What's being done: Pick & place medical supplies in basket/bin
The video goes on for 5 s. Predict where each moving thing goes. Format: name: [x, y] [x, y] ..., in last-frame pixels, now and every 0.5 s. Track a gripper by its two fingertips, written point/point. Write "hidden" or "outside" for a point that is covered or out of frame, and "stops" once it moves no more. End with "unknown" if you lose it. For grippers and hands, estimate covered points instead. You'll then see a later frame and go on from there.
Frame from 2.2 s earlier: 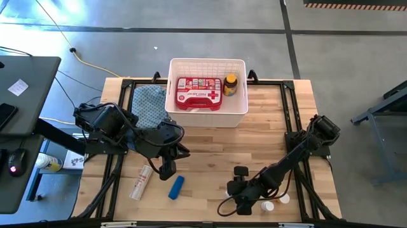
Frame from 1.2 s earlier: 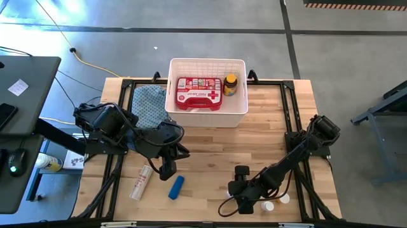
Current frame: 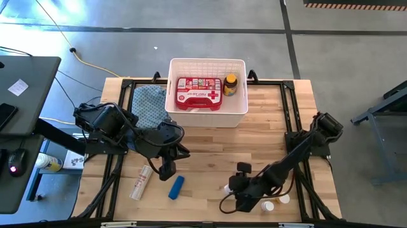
small white bottle: [230, 189] [223, 175] [214, 149] [216, 116] [217, 101] [218, 87] [217, 80] hidden hidden hidden hidden
robot's left gripper: [189, 152]/[190, 156] [189, 152]/[190, 156] [191, 151]/[192, 156] [194, 136]/[196, 141] [199, 112]/[201, 117] [199, 78]/[201, 83] [196, 65]/[198, 69] [187, 62]/[188, 67] [183, 63]/[185, 67] [182, 61]/[183, 66] [179, 60]/[181, 65]
robot's right gripper: [229, 192]/[230, 184] [224, 178]/[226, 171] [219, 151]/[221, 143] [221, 119]/[224, 112] [222, 105]/[226, 98] [222, 83]/[227, 78] [219, 80]/[223, 75] [224, 87]/[228, 83] [225, 96]/[229, 91] stops

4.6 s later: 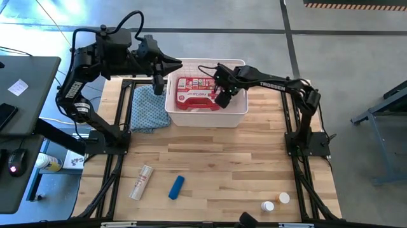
robot's left gripper: [181, 61]/[183, 66] [179, 60]/[181, 64] [179, 58]/[180, 63] [179, 56]/[180, 60] [181, 60]/[183, 64] [181, 60]/[183, 64] [182, 59]/[183, 63] [176, 66]/[178, 70] [171, 91]/[173, 95] [173, 140]/[175, 143] [168, 168]/[173, 172]
robot's right gripper: [223, 96]/[227, 91] [225, 95]/[228, 90] [225, 96]/[228, 92] [225, 97]/[229, 92] [225, 98]/[229, 92] [225, 97]/[231, 90] [225, 90]/[231, 83] [230, 87]/[236, 81] [229, 136]/[232, 128] [239, 173]/[241, 164] [244, 178]/[246, 168]

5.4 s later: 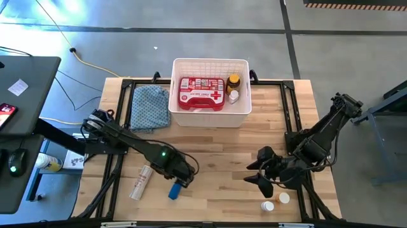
blue bandage roll: [176, 187] [176, 189] [175, 190] [174, 191] [183, 150] [193, 109] hidden [203, 76] [203, 78] [201, 92] [200, 101]
robot's left gripper: [168, 174]/[180, 181] [173, 181]/[183, 185] [173, 184]/[181, 188] [175, 187]/[180, 190] [194, 164]/[196, 168] [200, 107]/[202, 111] [202, 83]/[203, 87] [203, 76]/[204, 80] [204, 80]/[205, 84] [202, 90]/[203, 94] [201, 107]/[201, 110]
robot's right gripper: [245, 179]/[247, 169] [245, 178]/[247, 167] [245, 179]/[247, 168] [246, 178]/[248, 168] [248, 177]/[250, 167] [245, 156]/[249, 148] [237, 133]/[243, 127] [235, 122]/[242, 119] [235, 120]/[242, 118] stops

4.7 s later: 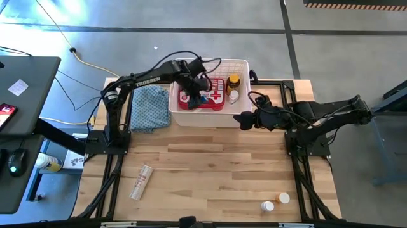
long white medicine box: [141, 182] [141, 182] [141, 182] [141, 182] [141, 182] [141, 182] [141, 182] [141, 182] [141, 182] [141, 183] [155, 179]
robot's left gripper: [201, 99]/[201, 102] [202, 104]/[202, 108] [199, 104]/[201, 111] [199, 88]/[202, 96] [187, 83]/[191, 90] [186, 104]/[191, 109] [155, 141]/[161, 145] [139, 169]/[151, 175] [135, 173]/[148, 180] [136, 175]/[147, 180] [142, 178]/[150, 181]
robot's right gripper: [234, 116]/[241, 115] [233, 119]/[240, 117] [233, 121]/[240, 119] [234, 124]/[240, 121] [235, 131]/[241, 126] [239, 144]/[243, 136] [241, 149]/[245, 140] [240, 145]/[244, 136] [240, 145]/[244, 137] stops

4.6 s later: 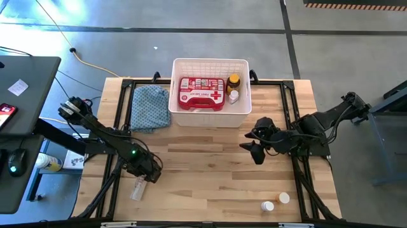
long white medicine box: [141, 183] [158, 178] [175, 174] [190, 160] [196, 112] [197, 81] [197, 73] [199, 72] [198, 77] [196, 83] [194, 89]
robot's left gripper: [138, 176]/[148, 181] [143, 179]/[151, 181] [165, 178]/[171, 179] [194, 155]/[199, 159] [200, 103]/[205, 109] [194, 69]/[199, 76] [194, 58]/[198, 66] [201, 63]/[204, 71] [202, 76]/[205, 83] [198, 88]/[200, 95] [195, 95]/[197, 101]
robot's right gripper: [240, 145]/[244, 137] [241, 151]/[244, 142] [249, 166]/[250, 156] [251, 159]/[252, 150] [251, 150]/[253, 141] [245, 121]/[249, 115] [241, 103]/[248, 99] [230, 101]/[237, 98] [225, 107]/[232, 105] [225, 110]/[231, 108] [223, 118]/[229, 115]

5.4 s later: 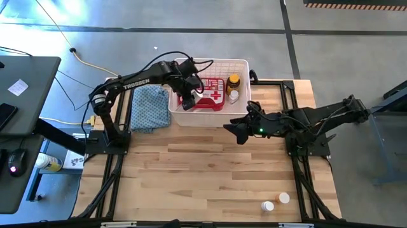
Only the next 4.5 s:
long white medicine box: [193, 92] [192, 96] [192, 98] [192, 97] [194, 106] [193, 111] stops
robot's left gripper: [192, 97]/[194, 103] [192, 102]/[195, 108] [192, 104]/[194, 110] [192, 103]/[194, 109] [190, 101]/[195, 110] [191, 85]/[197, 94] [182, 84]/[189, 93] [182, 104]/[189, 112] [182, 125]/[189, 134] [180, 135]/[188, 144]
robot's right gripper: [224, 125]/[229, 121] [224, 122]/[230, 117] [225, 114]/[232, 110] [226, 113]/[232, 109] [224, 125]/[229, 121] [237, 152]/[241, 146] [260, 177]/[264, 168] [276, 200]/[278, 189] [287, 198]/[289, 187] [287, 203]/[289, 192]

